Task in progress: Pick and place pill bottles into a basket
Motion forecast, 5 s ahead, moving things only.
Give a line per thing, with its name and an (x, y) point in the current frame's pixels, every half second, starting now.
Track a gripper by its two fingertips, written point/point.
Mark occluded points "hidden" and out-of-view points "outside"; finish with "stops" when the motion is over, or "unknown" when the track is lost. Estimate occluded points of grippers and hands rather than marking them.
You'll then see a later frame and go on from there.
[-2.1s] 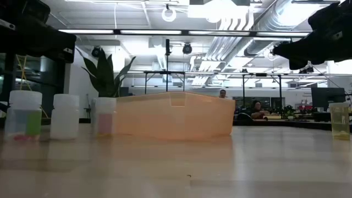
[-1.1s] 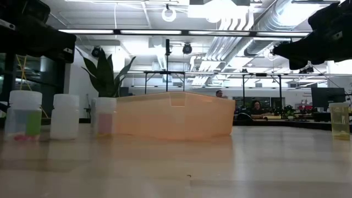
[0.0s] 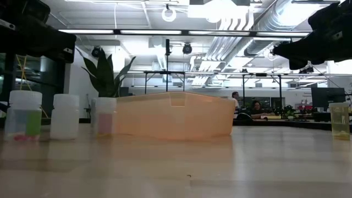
robot's left gripper: (75, 39)/(72, 37) (75, 39)/(72, 37) (75, 39)/(72, 37) (75, 39)/(72, 37) (75, 39)/(72, 37) (75, 39)/(72, 37) (76, 38)/(72, 36) (82, 38)/(79, 36) (91, 16)/(78, 3) outside outside

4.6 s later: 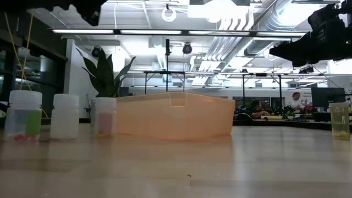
white pill bottle with pink label: (106, 117) (106, 117) (106, 117) (106, 117) (106, 117) (106, 117) (106, 117) (106, 117) (106, 117) (107, 116) (132, 68)
robot's left gripper: outside outside outside (120, 49)/(104, 32) (112, 70)/(104, 64) (112, 91)/(104, 92) (113, 90)/(108, 92) (113, 102)/(107, 108) (112, 105)/(106, 112) (113, 105)/(108, 110) (138, 55)/(133, 56)

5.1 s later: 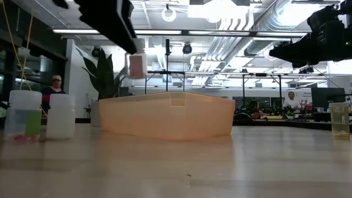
robot's left gripper: (143, 51)/(139, 52) (136, 95)/(138, 97) (131, 110)/(133, 113) (136, 101)/(138, 104) (155, 64)/(154, 64) (127, 54)/(125, 51) (92, 41)/(88, 38) (86, 42)/(86, 42) (89, 45)/(85, 41) stops
robot's right gripper: (270, 54)/(270, 54) (270, 54)/(270, 54) (270, 54)/(270, 55) (270, 54)/(270, 55) (270, 56)/(270, 56) (270, 57)/(269, 57) (269, 55)/(269, 55) (277, 32)/(276, 33) (298, 46)/(283, 57) (320, 76)/(306, 81) (342, 100)/(326, 100)

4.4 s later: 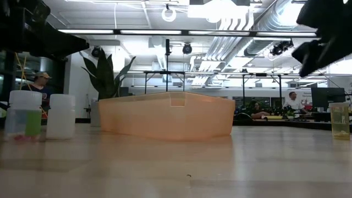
translucent yellow pill bottle: (340, 121) (340, 121) (340, 121) (340, 121) (340, 121) (315, 102) (285, 79) (254, 55) (219, 66) (212, 99) hidden
robot's right gripper: (314, 68)/(300, 75) (342, 96)/(326, 98) (340, 109)/(325, 108) (337, 111)/(322, 109) (336, 111)/(324, 110) (335, 111)/(327, 110) (324, 102)/(315, 102) (260, 43)/(254, 45) (221, 58)/(216, 59) (215, 90)/(210, 91) (209, 101)/(204, 102)

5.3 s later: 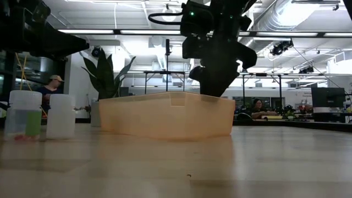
robot's left gripper: (89, 45)/(85, 41) (89, 45)/(85, 41) (89, 46)/(85, 41) (89, 46)/(85, 41) (89, 45)/(85, 40) (89, 28)/(83, 16) (113, 6)/outside (107, 41)/(108, 24) (71, 78)/(81, 71) (62, 96)/(74, 95) (63, 110)/(68, 113)
robot's right gripper: (210, 101)/(203, 103) (211, 70)/(205, 74) (248, 50)/(244, 54) (272, 39)/(267, 43) (276, 31)/(271, 35) (276, 34)/(271, 37) (276, 37)/(271, 40) (276, 44)/(271, 46) (274, 45)/(269, 46) (273, 47)/(269, 48) (273, 48)/(269, 49)

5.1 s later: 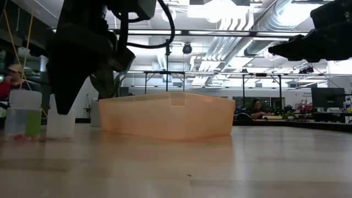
plain white pill bottle: (61, 117) (62, 116) (92, 84) (155, 70) (155, 106) hidden hidden hidden hidden hidden hidden
robot's left gripper: (61, 113)/(65, 116) (60, 114)/(61, 115) (88, 87)/(87, 83) (167, 62)/(170, 57) (152, 101)/(156, 101) (139, 112)/(142, 112) (137, 92)/(142, 89) (93, 77)/(100, 75) (46, 73)/(45, 77) (12, 94)/(4, 107) (24, 108)/(15, 118)

